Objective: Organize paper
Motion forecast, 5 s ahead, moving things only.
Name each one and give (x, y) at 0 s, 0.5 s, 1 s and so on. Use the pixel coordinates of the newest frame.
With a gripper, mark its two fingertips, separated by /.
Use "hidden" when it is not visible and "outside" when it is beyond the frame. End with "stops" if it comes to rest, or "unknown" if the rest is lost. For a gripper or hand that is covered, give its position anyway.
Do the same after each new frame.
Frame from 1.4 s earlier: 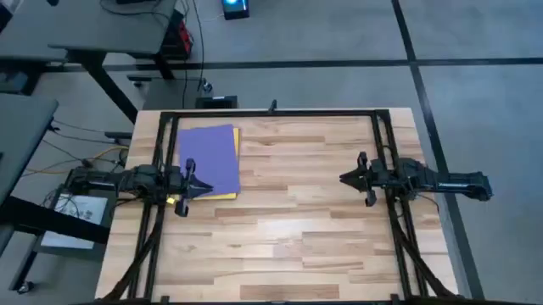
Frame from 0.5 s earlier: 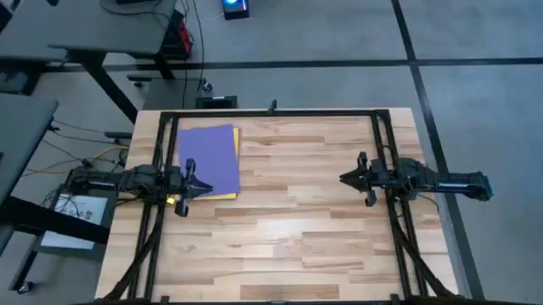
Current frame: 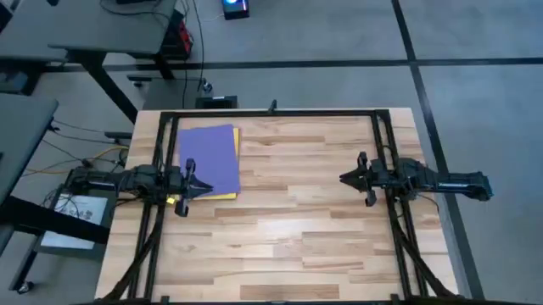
left gripper: (213, 189)/(213, 187) (213, 189)/(213, 187) (213, 189)/(213, 187) (213, 189)/(213, 187) (213, 189)/(213, 187) (213, 189)/(213, 187) (213, 189)/(213, 187) (213, 185)/(213, 183) (213, 176)/(213, 175) (212, 171)/(212, 169) (212, 170)/(212, 168)
right gripper: (339, 176)/(339, 180) (339, 176)/(339, 180) (339, 176)/(339, 180) (339, 175)/(339, 179) (339, 172)/(339, 176) (339, 168)/(339, 173) (343, 156)/(343, 159) (339, 134)/(340, 136) (296, 122)/(297, 124) (255, 151)/(256, 153) (242, 180)/(243, 182)

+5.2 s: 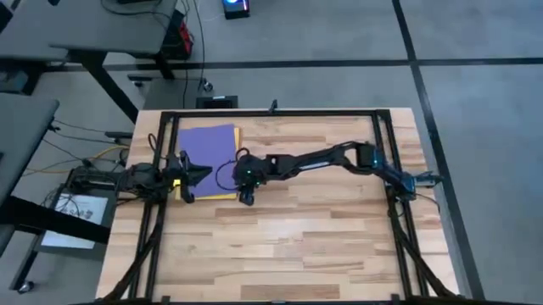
purple paper sheet: (209, 161) (208, 161) (208, 161) (208, 161) (214, 161) (216, 161) (228, 163) (249, 167) (266, 170) (267, 170) (271, 170)
left gripper: (212, 170)/(212, 169) (208, 173)/(208, 172) (203, 177)/(203, 175) (199, 180)/(199, 178) (203, 183)/(203, 181) (210, 190)/(210, 188) (213, 192)/(213, 190) (213, 192)/(213, 190) (215, 189)/(215, 187) (218, 178)/(218, 176) (208, 171)/(208, 169)
right gripper: (237, 188)/(238, 190) (234, 188)/(235, 190) (231, 189)/(232, 190) (228, 189)/(229, 191) (236, 183)/(237, 185) (238, 179)/(239, 180) (245, 180)/(246, 181) (257, 182)/(258, 184) (263, 180)/(264, 182) (249, 163)/(249, 165) (252, 162)/(253, 164)

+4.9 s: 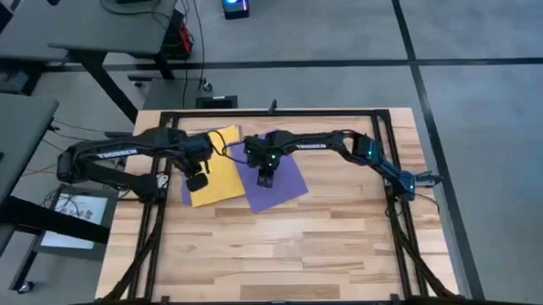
purple paper sheet: (269, 170) (278, 167) (288, 163) (296, 160) (304, 158) (316, 157) (332, 158) (341, 160) stops
yellow paper sheet: (215, 165) (215, 165) (216, 165) (216, 165) (216, 165) (216, 165) (216, 165) (216, 165) (216, 165) (216, 165) (235, 175)
left gripper: (208, 173)/(208, 171) (207, 163)/(207, 161) (206, 152)/(206, 151) (207, 148)/(207, 146) (207, 148)/(207, 146) (208, 148)/(208, 146) (207, 149)/(207, 147) (206, 150)/(206, 148) (210, 155)/(210, 153) (214, 164)/(214, 162) (215, 164)/(215, 163)
right gripper: (249, 164)/(249, 166) (267, 154)/(268, 156) (285, 144)/(286, 146) (295, 142)/(295, 144) (298, 146)/(298, 148) (307, 149)/(308, 150) (319, 148)/(320, 150) (322, 146)/(323, 147) (281, 155)/(282, 157) (240, 178)/(241, 180) (255, 183)/(256, 185)

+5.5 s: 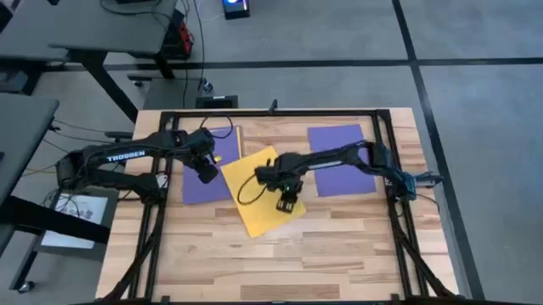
yellow paper sheet: (263, 191) (263, 191) (275, 219) (300, 243) (329, 249) (344, 249) (353, 248) stops
left gripper: (215, 164)/(215, 163) (216, 166)/(216, 164) (213, 173)/(213, 171) stops
right gripper: (269, 188)/(270, 190) (253, 172)/(254, 174) (261, 206)/(262, 208) (291, 233)/(292, 235) (313, 244)/(314, 246) (325, 246)/(326, 247) (333, 241)/(334, 243) (332, 239)/(332, 241) (348, 237)/(349, 239) (345, 238)/(345, 240) (346, 242)/(347, 243)

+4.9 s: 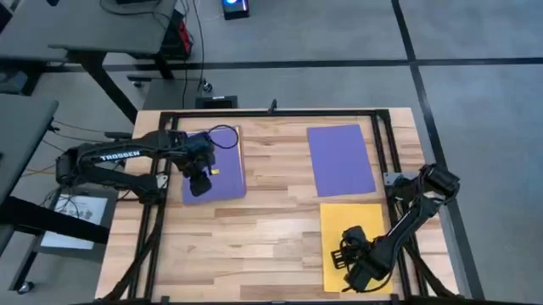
left gripper: (211, 175)/(211, 174) (211, 175)/(211, 174) (211, 175)/(211, 174) (211, 159)/(211, 158) (212, 147)/(212, 145) (216, 141)/(216, 140) (218, 141)/(218, 139) (218, 141)/(218, 139) (218, 141)/(218, 139) (224, 144)/(224, 143) (235, 163)/(235, 161)
right gripper: (345, 242)/(346, 244) (348, 239)/(349, 241) (347, 236)/(348, 238) (322, 175)/(322, 177) (326, 149)/(327, 150) (332, 146)/(332, 148) (337, 145)/(337, 146) (338, 145)/(339, 146) (340, 139)/(340, 141) (338, 132)/(339, 133) (328, 138)/(329, 140)

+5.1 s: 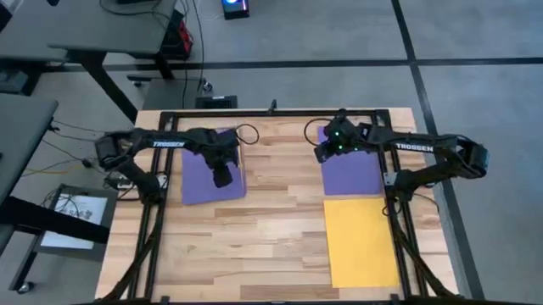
purple paper sheet: (212, 165) (213, 169) (221, 185) (221, 185) (221, 185) (221, 185) (221, 185) (220, 188) (220, 192) (221, 205) (225, 203)
stack of yellow and purple paper: (213, 164) (215, 166) (222, 181) (222, 181) (222, 181) (222, 181) (222, 181) (222, 181) (222, 181) (223, 181) (227, 180)
left gripper: (237, 167)/(237, 165) (243, 186)/(243, 185) (240, 194)/(240, 192) (223, 170)/(223, 169) (216, 164)/(216, 162) (217, 165)/(217, 163) (219, 165)/(219, 164) (218, 178)/(218, 176) (218, 193)/(218, 191) (215, 213)/(215, 211) (215, 220)/(215, 219)
right gripper: (326, 140)/(327, 141) (326, 141)/(327, 142) (323, 140)/(324, 141) (281, 163)/(282, 164) (254, 171)/(255, 173) (251, 170)/(252, 172) (250, 170)/(251, 172) (250, 170)/(251, 172) (250, 170)/(251, 172) (251, 169)/(252, 171) (253, 166)/(254, 168)

